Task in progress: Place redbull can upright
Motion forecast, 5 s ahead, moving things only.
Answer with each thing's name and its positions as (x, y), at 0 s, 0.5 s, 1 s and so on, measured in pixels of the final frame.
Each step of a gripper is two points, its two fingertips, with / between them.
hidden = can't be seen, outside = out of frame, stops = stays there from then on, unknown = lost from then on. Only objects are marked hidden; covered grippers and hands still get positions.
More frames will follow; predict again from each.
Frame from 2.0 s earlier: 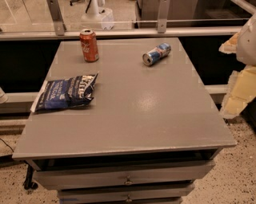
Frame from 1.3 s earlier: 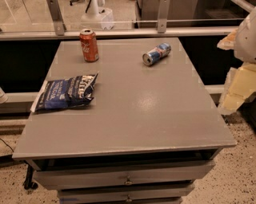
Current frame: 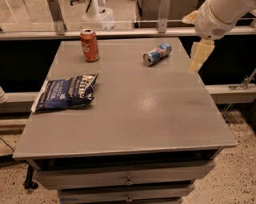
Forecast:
robot gripper with yellow fingers: (192, 72)/(183, 20) (184, 65)/(174, 18) (182, 63)/(168, 18) (181, 65)/(165, 20) (178, 69)/(159, 27) (175, 71)/(153, 32) (173, 71)/(149, 34) (173, 73)/(150, 36) (173, 73)/(150, 38) (171, 74)/(150, 42) (166, 70)/(152, 48)

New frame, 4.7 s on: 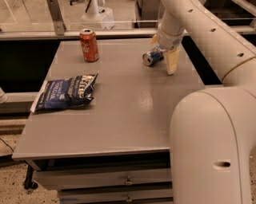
blue and silver Red Bull can: (157, 54) (160, 57) (161, 57) (161, 54) (163, 46) (167, 41) (171, 37) (175, 36) (172, 37) (171, 42) (173, 49)
robot gripper with yellow fingers: (170, 74)/(150, 43) (164, 67)/(153, 50) (162, 64)/(154, 51) (161, 61)/(154, 47) (162, 55)/(157, 38) (165, 51)/(164, 31) (169, 48)/(172, 27) (172, 47)/(177, 26) (168, 46)/(174, 27) (167, 50)/(175, 33) (168, 56)/(176, 41)

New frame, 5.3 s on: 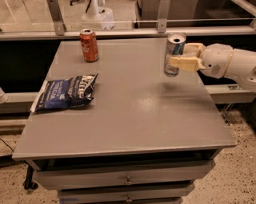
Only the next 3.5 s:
blue and silver Red Bull can: (174, 55) (175, 61) (176, 65) (176, 67) (176, 69) stops
robot gripper with yellow fingers: (169, 61)/(178, 47) (170, 67)/(179, 53) (171, 70)/(179, 57) (172, 71)/(180, 60) (172, 73)/(180, 62) (176, 80)/(190, 58) (180, 87)/(199, 54) (196, 87)/(222, 49)

